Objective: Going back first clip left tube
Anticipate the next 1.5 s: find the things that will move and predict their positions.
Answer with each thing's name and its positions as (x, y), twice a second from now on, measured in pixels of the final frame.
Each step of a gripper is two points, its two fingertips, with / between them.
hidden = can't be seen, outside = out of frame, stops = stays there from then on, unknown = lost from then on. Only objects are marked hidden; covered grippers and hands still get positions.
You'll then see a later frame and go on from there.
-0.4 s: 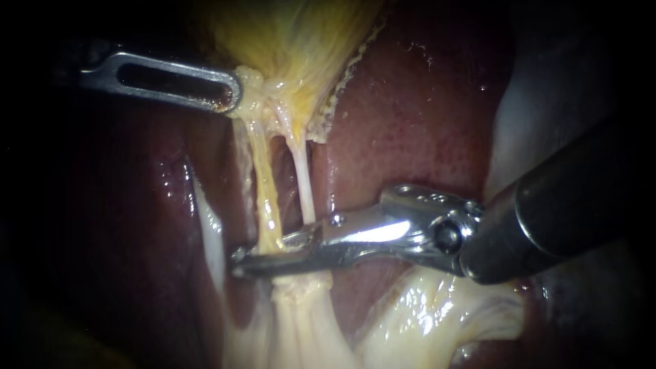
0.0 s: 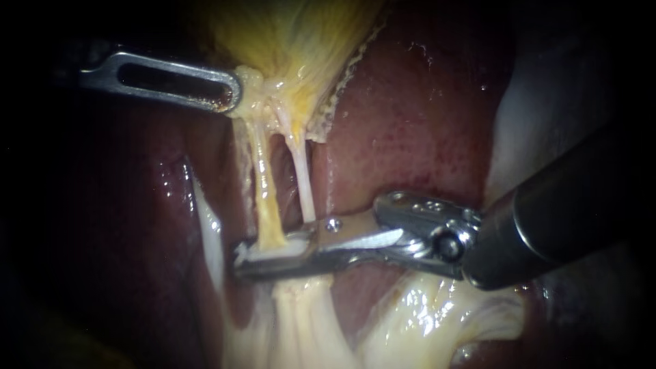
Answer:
white surgical clip: (273, 249) (277, 247) (278, 246) (285, 260)
left gripper: (241, 92)/(238, 99) (241, 92)/(238, 99) (242, 92)/(239, 99) (270, 124)/(266, 131)
right gripper: (238, 250)/(235, 271) (298, 212)/(295, 273) (385, 171)/(383, 246) (412, 161)/(409, 237)

